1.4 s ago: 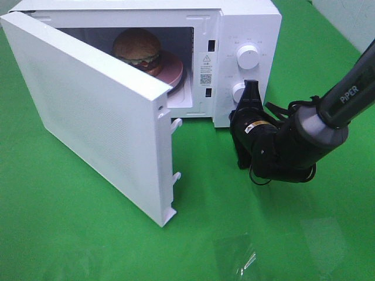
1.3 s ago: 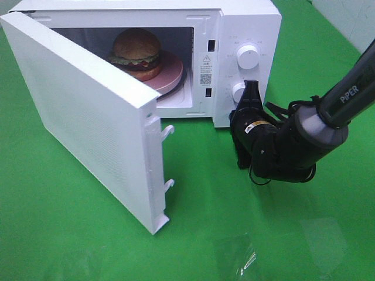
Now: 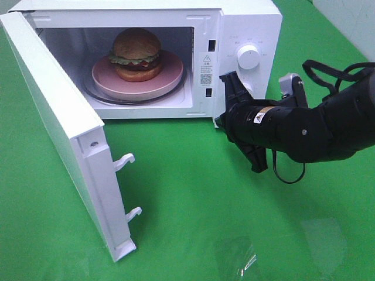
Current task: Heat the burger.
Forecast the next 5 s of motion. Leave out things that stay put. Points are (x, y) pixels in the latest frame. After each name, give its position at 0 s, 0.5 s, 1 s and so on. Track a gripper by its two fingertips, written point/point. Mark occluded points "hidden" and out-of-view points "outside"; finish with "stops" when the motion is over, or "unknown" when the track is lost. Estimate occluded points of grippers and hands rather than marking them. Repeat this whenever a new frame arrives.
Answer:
right gripper: (216, 119)/(217, 124) (206, 136)/(220, 144) (196, 153)/(223, 164) (241, 153)/(251, 173) (230, 97)/(271, 146) (214, 83)/(244, 135) (198, 70)/(217, 123) (176, 63)/(187, 117) (162, 63)/(169, 116) (157, 64)/(162, 117) (156, 66)/(160, 115)

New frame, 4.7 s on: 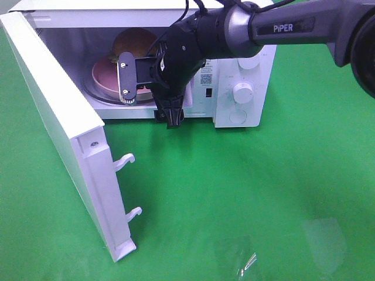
pink plate: (138, 75) (138, 75) (140, 76) (146, 76) (144, 87) (142, 96) (150, 103) (171, 114) (204, 126) (257, 118) (302, 120)
burger: (137, 55) (137, 55) (139, 56) (151, 57) (148, 66) (144, 72) (151, 75) (174, 84) (210, 92) (264, 82) hidden
right gripper: (155, 64)/(159, 117) (156, 67)/(161, 114) (157, 82)/(159, 107) (159, 92)/(160, 102) (162, 102)/(164, 111) (169, 111)/(171, 120) (183, 118)/(186, 127) (207, 127)/(211, 136) (250, 142)/(254, 153) (309, 140)/(312, 153) (343, 143)/(346, 156)

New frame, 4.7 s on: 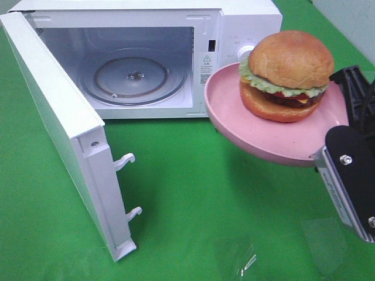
pink plate: (278, 112) (315, 124) (351, 136) (374, 143) hidden (374, 200) stops
right gripper: (333, 135)/(336, 148) (349, 148)/(350, 161) (364, 161)/(365, 174) (374, 180)/(374, 193) (374, 202)/(371, 217) (374, 207)/(361, 225) (370, 198)/(348, 216) (355, 184)/(330, 192) outside outside outside

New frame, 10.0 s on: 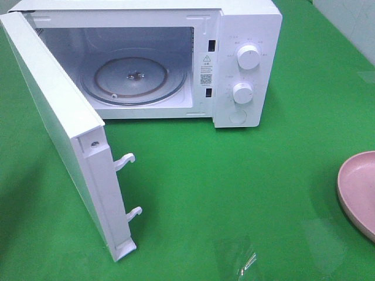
white microwave door: (64, 126) (68, 125) (90, 112) (102, 98) (115, 84) (122, 76) (122, 76) (123, 74) stops
left gripper: outside outside (51, 93)/(56, 126) (74, 87)/(80, 119) (98, 81)/(103, 112) (125, 77)/(132, 106) (155, 76)/(163, 104) (176, 74)/(185, 101) (192, 69)/(202, 95) (196, 74)/(213, 96) (176, 104)/(212, 128)

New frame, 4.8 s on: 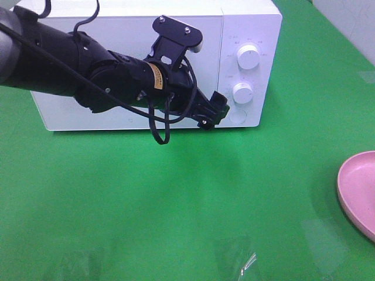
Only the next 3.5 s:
left gripper: (196, 90)/(226, 111) (146, 126)/(190, 152) (80, 144)/(135, 176) (22, 149)/(76, 168) outside outside outside outside

